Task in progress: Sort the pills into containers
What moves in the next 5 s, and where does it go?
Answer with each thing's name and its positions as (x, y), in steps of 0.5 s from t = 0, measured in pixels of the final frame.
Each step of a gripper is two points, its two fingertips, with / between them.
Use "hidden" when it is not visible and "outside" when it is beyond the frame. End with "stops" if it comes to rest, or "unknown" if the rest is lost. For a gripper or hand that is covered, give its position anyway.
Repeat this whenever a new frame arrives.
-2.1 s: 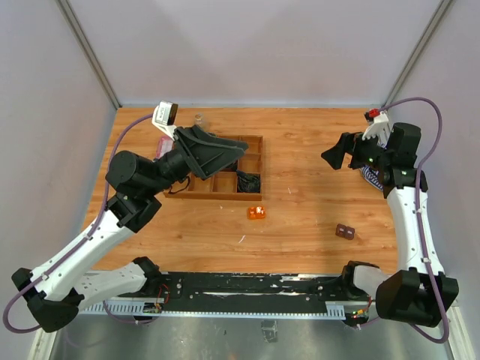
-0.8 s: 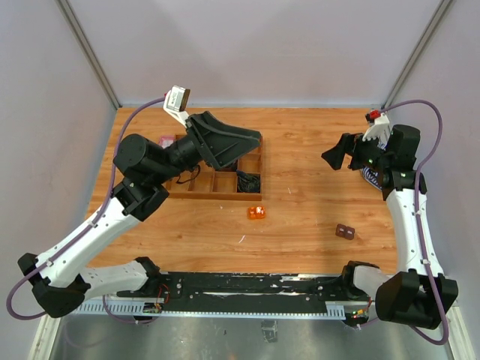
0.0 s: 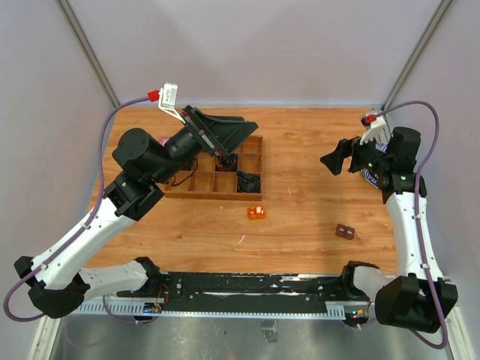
pink pill organizer: (165, 148) hidden hidden (165, 148) (166, 147) (173, 144) (178, 139) (178, 138) (179, 134) (175, 129) (183, 128)
wooden compartment tray with black coils: (215, 167) (215, 167) (215, 167) (215, 167) (217, 167) (224, 167) stops
robot's left gripper: (242, 118)/(255, 122) (196, 119)/(218, 118) (144, 133)/(159, 128) (150, 148)/(163, 143) (157, 157)/(169, 151) (166, 150)/(173, 144) (174, 145)/(180, 139) (174, 147)/(181, 141) (175, 143)/(180, 140) (172, 142)/(176, 140) (169, 137)/(173, 135)
robot's right gripper: (321, 158)/(343, 150) (302, 176)/(313, 155) (296, 184)/(306, 163) (297, 184)/(306, 163) (297, 185)/(306, 164) (297, 186)/(307, 165) stops

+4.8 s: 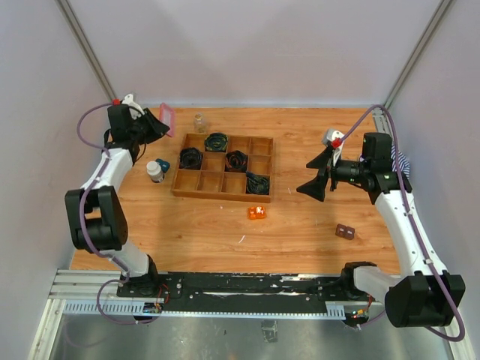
pink pill organizer: (167, 120) (217, 146) (258, 165) (273, 168) (280, 169) (281, 170) (280, 174) (285, 181) (286, 186) (284, 185) (289, 166)
robot's left gripper: (164, 130)/(168, 128) (204, 155)/(207, 155) (253, 180)/(255, 181) (268, 179)/(269, 180) (276, 182)/(277, 184) (277, 182)/(278, 184) (268, 183)/(270, 185) (266, 184)/(267, 186) (273, 190)/(273, 192) (266, 189)/(267, 199) (263, 178)/(262, 183)
robot's right gripper: (297, 188)/(306, 166) (292, 192)/(299, 172) (287, 184)/(293, 169) (286, 179)/(289, 164) (286, 177)/(287, 164) (285, 177)/(285, 165) (291, 181)/(292, 157) (293, 194)/(291, 174) (289, 185)/(289, 177) (287, 181)/(287, 180) (293, 161)/(292, 163)

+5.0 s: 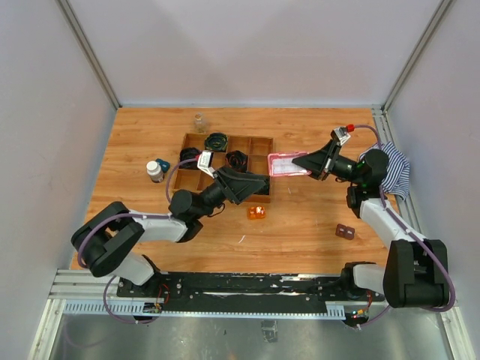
pink pill organizer: (289, 164) (291, 160) (290, 161) (283, 167) (280, 173) (280, 176) (279, 177) (279, 179) (281, 184) (284, 187) (284, 189)
robot's left gripper: (265, 177)/(264, 181) (277, 161)/(277, 161) (283, 159)/(283, 159) (270, 161)/(271, 160) (272, 171)/(274, 170) (272, 175)/(275, 173) (273, 176)/(275, 175) (270, 177)/(277, 172) (253, 180)/(261, 186) (259, 185)/(262, 205) (266, 184)/(272, 202)
robot's right gripper: (293, 160)/(293, 162) (295, 156)/(294, 158) (295, 156)/(295, 158) (296, 163)/(304, 151) (289, 195)/(288, 162) (280, 193)/(282, 162) (276, 195)/(278, 168) (276, 192)/(278, 172) (279, 194)/(281, 178) (280, 196)/(277, 183) (282, 199)/(277, 186)

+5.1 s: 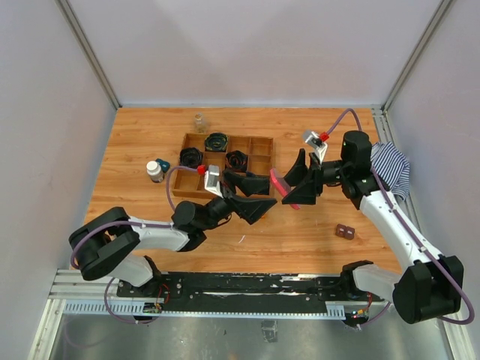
robot's left gripper: (269, 181)/(276, 199) (276, 177)/(282, 192) (278, 178)/(283, 190) (279, 179)/(284, 189) (278, 180)/(282, 190) (275, 184)/(279, 192) (276, 184)/(279, 192) (275, 185)/(278, 193) (272, 183)/(274, 191) stops

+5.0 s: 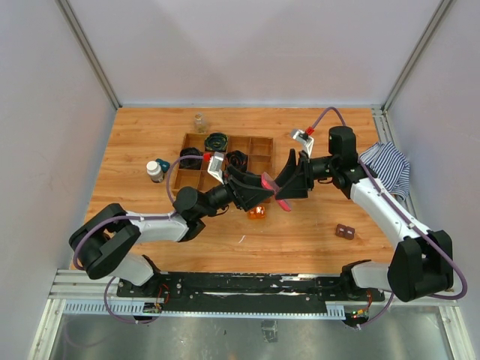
robot's left gripper: (270, 183)/(273, 191) (272, 184)/(274, 191) (272, 185)/(274, 191) (271, 183)/(273, 189) (270, 180)/(272, 185) (268, 175)/(272, 182) (267, 172)/(272, 179) (268, 174)/(273, 181) (268, 176)/(272, 183) stops

